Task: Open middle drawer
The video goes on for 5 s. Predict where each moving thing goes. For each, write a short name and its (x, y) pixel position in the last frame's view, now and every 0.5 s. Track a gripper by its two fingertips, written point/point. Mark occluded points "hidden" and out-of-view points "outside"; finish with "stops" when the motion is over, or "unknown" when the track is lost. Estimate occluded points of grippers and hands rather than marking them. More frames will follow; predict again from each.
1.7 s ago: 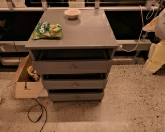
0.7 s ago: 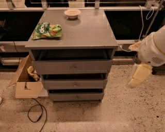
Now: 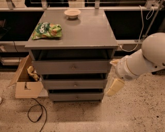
robot gripper: (110, 62)/(108, 95) (108, 65)/(106, 97) (103, 72)/(101, 101) (97, 78)/(95, 105) (94, 80)/(93, 105) (90, 80)/(90, 103) (87, 79)/(87, 101) (85, 78)/(85, 99) (84, 76)/(84, 96) (84, 75)/(84, 94) (85, 76)/(84, 95)

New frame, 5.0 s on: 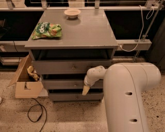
grey drawer with knob: (75, 81) (75, 81) (75, 81) (75, 82) (75, 82) (75, 84) (75, 85) (75, 85) (75, 85) (74, 86) (74, 88)
robot gripper: (85, 76)/(84, 95) (86, 76)/(83, 95) (87, 76)/(85, 94) (89, 76)/(87, 92) (89, 77)/(88, 88) (89, 81)/(88, 90) (89, 80)/(89, 93) (90, 77)/(89, 96) (88, 80)/(89, 99) (86, 84)/(88, 100) (86, 89)/(88, 100)

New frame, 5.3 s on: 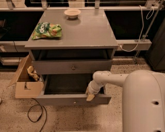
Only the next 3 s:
robot gripper: (86, 93)/(88, 100) (86, 94)/(88, 101) (87, 95)/(87, 102) (86, 96)/(87, 103) (86, 97)/(87, 104) (87, 97)/(88, 108) (88, 94)/(92, 114)

